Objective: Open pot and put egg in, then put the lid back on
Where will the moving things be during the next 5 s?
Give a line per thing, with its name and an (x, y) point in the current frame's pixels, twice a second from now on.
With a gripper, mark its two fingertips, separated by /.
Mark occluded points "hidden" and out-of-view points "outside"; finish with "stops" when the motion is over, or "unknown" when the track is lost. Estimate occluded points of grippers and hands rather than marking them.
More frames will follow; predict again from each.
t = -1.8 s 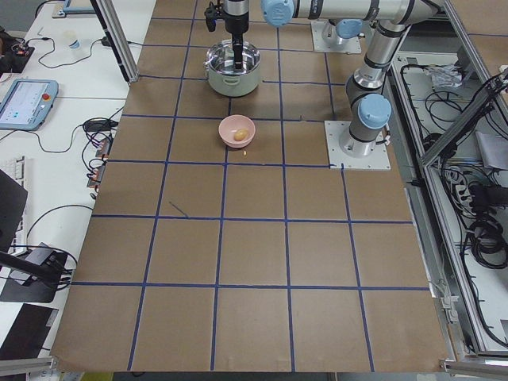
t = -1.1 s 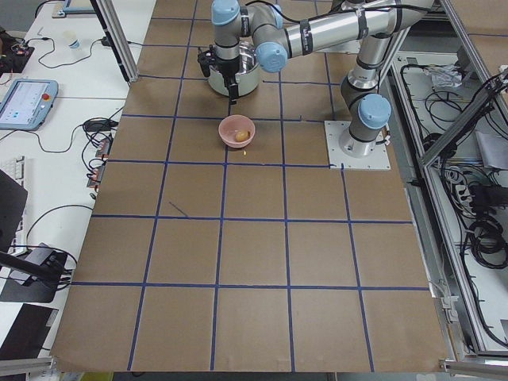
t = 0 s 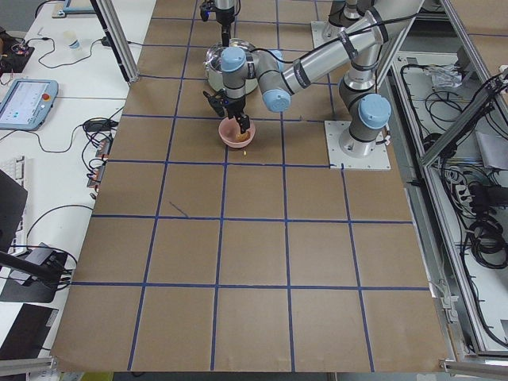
glass pot lid: (233, 56) (233, 56) (233, 56) (233, 56) (235, 36) (237, 13) hidden hidden hidden hidden hidden
robot's left gripper: (243, 133)/(232, 120) (241, 137)/(228, 124) (241, 137)/(228, 125) (242, 138)/(228, 126) (243, 140)/(230, 128) (244, 140)/(231, 128) (244, 141)/(232, 128) (243, 140)/(231, 127) (242, 140)/(232, 128) (241, 138)/(234, 131) (241, 138)/(236, 132)
robot's right gripper: (228, 53)/(230, 41) (232, 57)/(233, 44) (232, 56)/(233, 47) (233, 56)/(233, 49) (231, 53)/(232, 46) (231, 23)/(233, 16) outside outside outside stops

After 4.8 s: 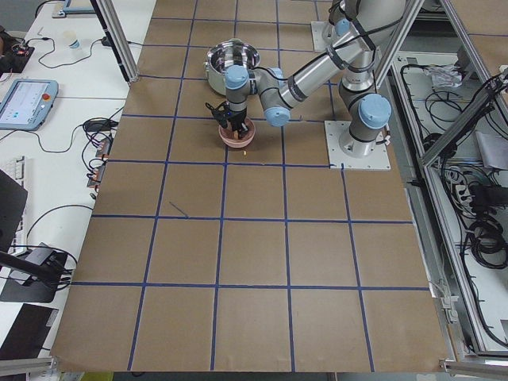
brown egg: (237, 134) (237, 129) (237, 124) (235, 108) (230, 85) (229, 76) (227, 67) hidden hidden hidden hidden
robot's left gripper: (240, 138)/(235, 132) (241, 136)/(235, 130) (240, 131)/(235, 125) (237, 116)/(232, 110) (228, 84)/(223, 77) (226, 67)/(222, 60) (224, 69)/(222, 63) (225, 71)/(223, 65) (222, 71)/(220, 64) (220, 70)/(218, 63) (221, 65)/(217, 51)

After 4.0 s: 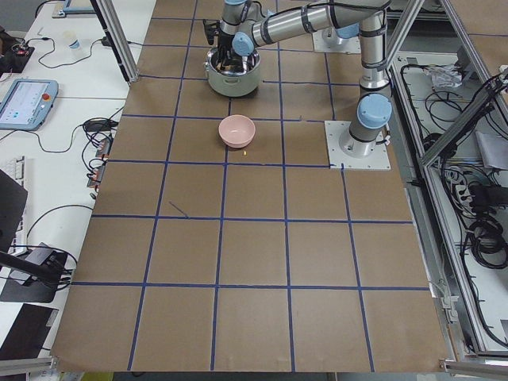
robot's left gripper: (222, 71)/(220, 64) (220, 70)/(218, 63) (221, 66)/(216, 52) (226, 62)/(221, 48) (238, 65)/(235, 50) (244, 59)/(244, 44) (241, 62)/(244, 46) (234, 65)/(237, 50) (235, 64)/(238, 48) (239, 62)/(239, 46) (240, 60)/(240, 45)
robot's right gripper: outside outside outside outside (225, 30)/(225, 23) (225, 46)/(227, 39) (226, 52)/(228, 45) (229, 54)/(231, 47) stops

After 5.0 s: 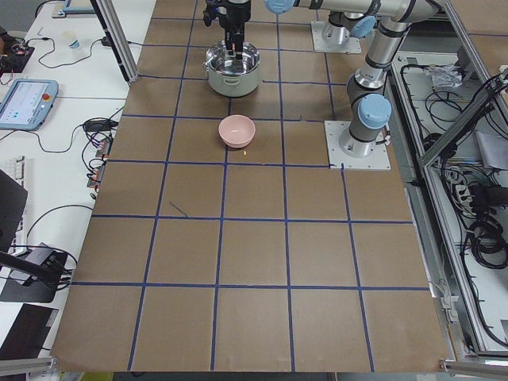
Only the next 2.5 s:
robot's right gripper: (232, 56)/(233, 49) (233, 56)/(234, 49) (229, 50)/(230, 41) outside outside outside

